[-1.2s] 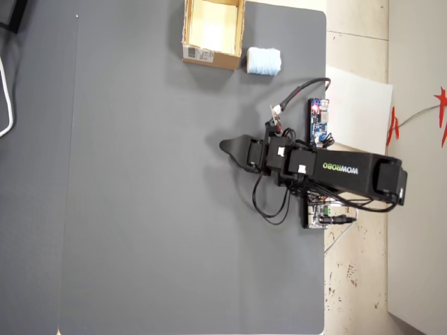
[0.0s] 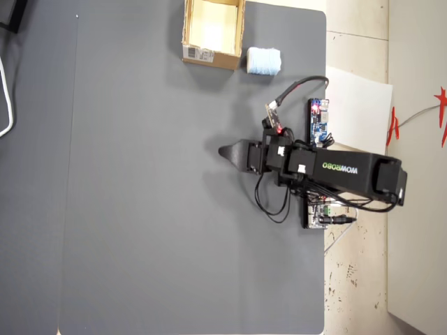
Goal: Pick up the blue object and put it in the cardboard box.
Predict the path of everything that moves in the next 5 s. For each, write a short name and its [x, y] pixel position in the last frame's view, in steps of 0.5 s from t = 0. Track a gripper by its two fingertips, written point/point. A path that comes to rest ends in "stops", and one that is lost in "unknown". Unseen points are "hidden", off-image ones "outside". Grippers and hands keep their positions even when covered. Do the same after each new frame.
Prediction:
light blue thread spool: [264, 61] [264, 61] [264, 61] [264, 61] [264, 61] [264, 58] [265, 51] [254, 31] [227, 15] [211, 18] [217, 33]
black robot gripper: [219, 151]/[221, 152] [230, 111]/[233, 124] [244, 72]/[249, 103] [253, 60]/[255, 92] [262, 47]/[261, 81] [264, 43]/[263, 74] [263, 37]/[262, 65] [251, 14]/[251, 43] [228, 0]/[231, 30] [214, 16]/[219, 43] [204, 67]/[210, 86]

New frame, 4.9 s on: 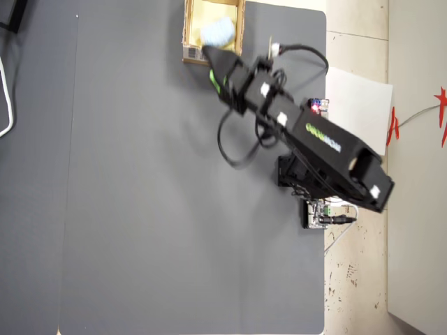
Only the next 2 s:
black robot gripper: [203, 47]/[210, 70] [207, 147]/[211, 150] [210, 156]/[214, 158] [214, 165]/[217, 166] [217, 172]/[220, 172]

